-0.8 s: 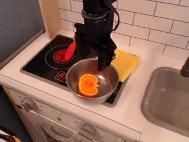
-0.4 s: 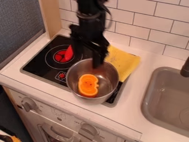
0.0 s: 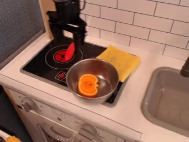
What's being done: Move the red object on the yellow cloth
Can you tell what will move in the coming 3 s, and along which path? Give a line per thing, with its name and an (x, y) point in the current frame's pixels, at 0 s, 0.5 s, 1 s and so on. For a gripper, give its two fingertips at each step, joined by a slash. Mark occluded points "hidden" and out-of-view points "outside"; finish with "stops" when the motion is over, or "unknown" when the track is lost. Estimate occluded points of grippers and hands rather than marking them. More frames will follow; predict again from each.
red-handled spoon: (73, 47) (73, 47) (73, 47) (69, 48) (71, 48) (83, 46) (106, 47)
black robot gripper: (58, 41)/(78, 49) (54, 50)/(73, 55) (54, 50)/(72, 55) (58, 55)/(74, 59) (61, 57)/(74, 60) (73, 55)/(85, 58) (95, 56)/(106, 60)

